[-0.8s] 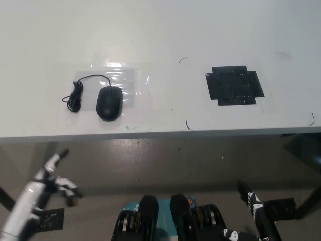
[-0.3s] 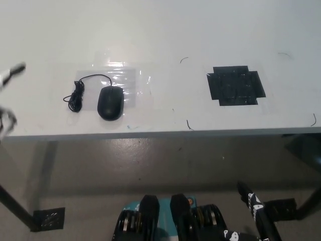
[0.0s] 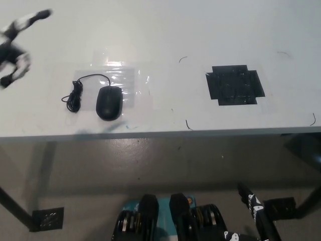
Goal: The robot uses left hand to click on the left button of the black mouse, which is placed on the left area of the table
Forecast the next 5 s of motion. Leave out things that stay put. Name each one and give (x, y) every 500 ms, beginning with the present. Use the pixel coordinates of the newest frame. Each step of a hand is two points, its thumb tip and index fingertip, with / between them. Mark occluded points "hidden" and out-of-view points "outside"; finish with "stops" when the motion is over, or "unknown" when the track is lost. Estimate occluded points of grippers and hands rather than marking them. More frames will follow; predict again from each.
left robot hand: (50, 12)/(4, 84) (87, 23)/(68, 52) (101, 32)/(89, 46) (113, 47)/(97, 59) (119, 62)/(101, 73) (116, 68)/(97, 78) (123, 72)/(104, 81) (124, 76)/(104, 85) (121, 79)/(102, 90) (122, 81)/(104, 92) outside
right robot hand: (211, 234)/(239, 184) (212, 233)/(241, 184) (213, 232)/(242, 182) (215, 231)/(244, 180) (215, 230)/(243, 178) stops

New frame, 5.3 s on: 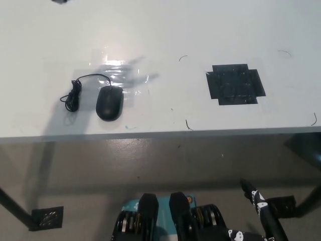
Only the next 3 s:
left robot hand: outside (106, 48)/(104, 79) (112, 183)/(116, 193) (114, 216)/(119, 224) (107, 204)/(112, 210) (101, 200)/(105, 206) (103, 200)/(106, 205)
right robot hand: (215, 232)/(242, 180) (216, 240)/(241, 188) (232, 213)/(241, 196) (238, 195)/(238, 200) (235, 195)/(235, 200) (232, 194)/(232, 198) (231, 192)/(230, 197)

